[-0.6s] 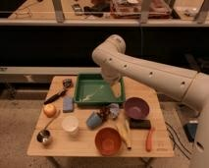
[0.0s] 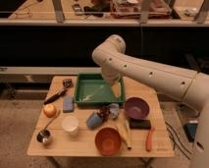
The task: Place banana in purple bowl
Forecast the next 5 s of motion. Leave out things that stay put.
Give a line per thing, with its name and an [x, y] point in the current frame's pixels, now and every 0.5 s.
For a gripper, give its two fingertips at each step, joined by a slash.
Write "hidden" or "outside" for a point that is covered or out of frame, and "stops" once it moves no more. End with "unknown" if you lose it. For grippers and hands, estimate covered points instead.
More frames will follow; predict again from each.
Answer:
robot's right gripper: [115, 96]/[103, 78] [115, 96]/[103, 78] [115, 96]/[103, 78] [116, 96]/[104, 78] [128, 107]/[118, 88] [134, 115]/[124, 94] [135, 125]/[127, 102] [137, 138]/[127, 114] [135, 144]/[123, 122] [132, 142]/[120, 120] [130, 141]/[119, 120]

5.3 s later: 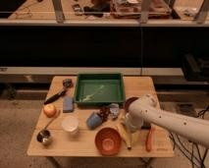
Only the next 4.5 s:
peeled banana: [124, 132] [124, 131] [126, 128] [124, 119] [125, 101] [134, 100] [138, 101] [138, 105] [138, 108] [137, 109]
robot's right gripper: [129, 141]/[119, 120] [126, 137]/[121, 126] [124, 130]/[123, 129] [123, 119]/[123, 118] [126, 101]/[125, 99] [134, 97]/[134, 96] [140, 105]/[138, 97] [141, 112]/[136, 93] [141, 112]/[135, 92] [142, 112]/[136, 91]

